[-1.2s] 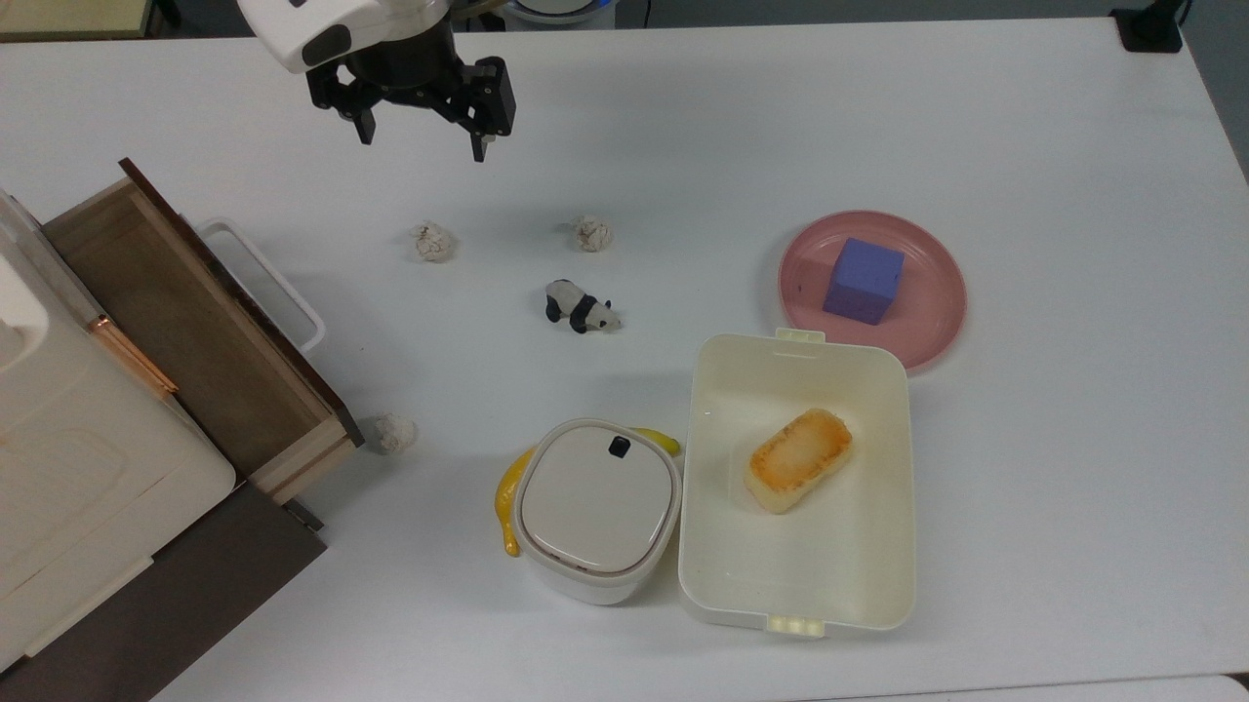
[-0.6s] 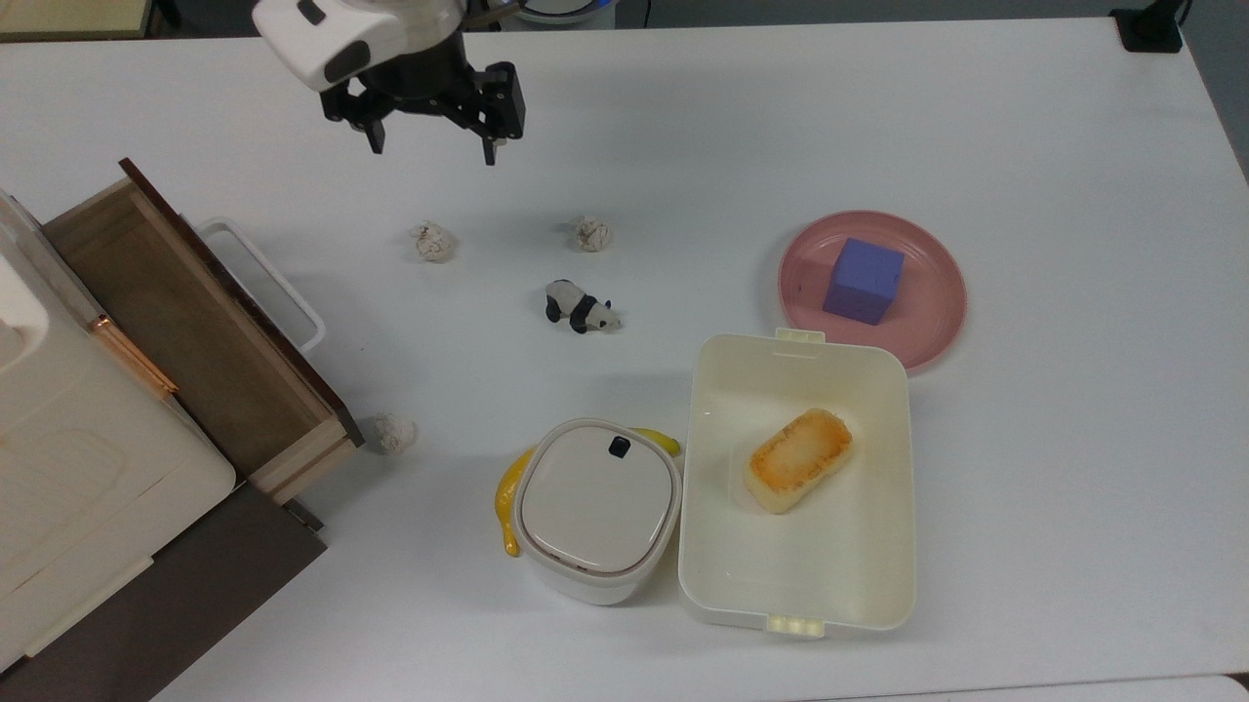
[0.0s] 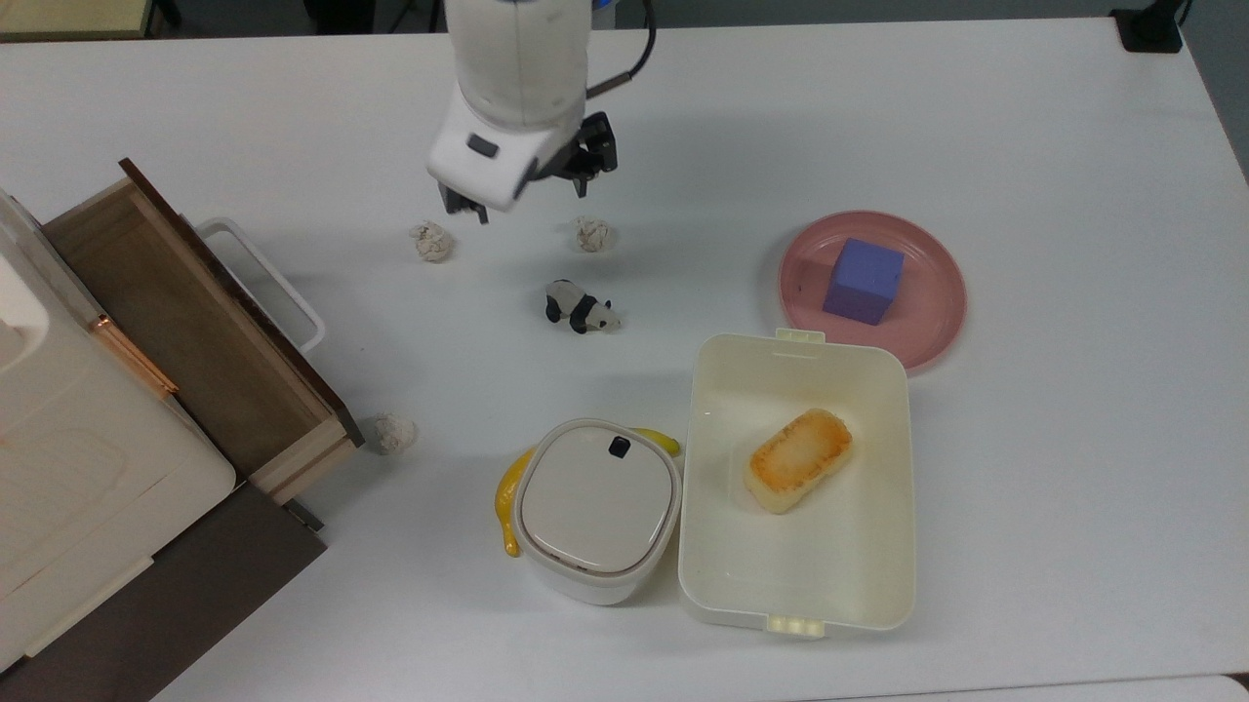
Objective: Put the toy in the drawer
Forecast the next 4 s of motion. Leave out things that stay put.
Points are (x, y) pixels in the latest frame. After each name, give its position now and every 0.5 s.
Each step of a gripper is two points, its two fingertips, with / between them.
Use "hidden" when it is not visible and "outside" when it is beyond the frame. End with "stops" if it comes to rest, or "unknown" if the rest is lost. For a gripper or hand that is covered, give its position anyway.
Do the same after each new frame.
toy panda: (580, 306) (580, 306) (580, 306) (567, 304) (449, 289) (261, 297) (182, 346) (205, 378) (205, 378)
gripper: (482, 215)/(573, 193) (543, 303)/(604, 273) (564, 317)/(605, 295) (565, 328)/(595, 312) (452, 302)/(494, 289) (196, 287)/(251, 282) (120, 324)/(209, 322) (224, 246)/(342, 258) (416, 136)/(523, 147)

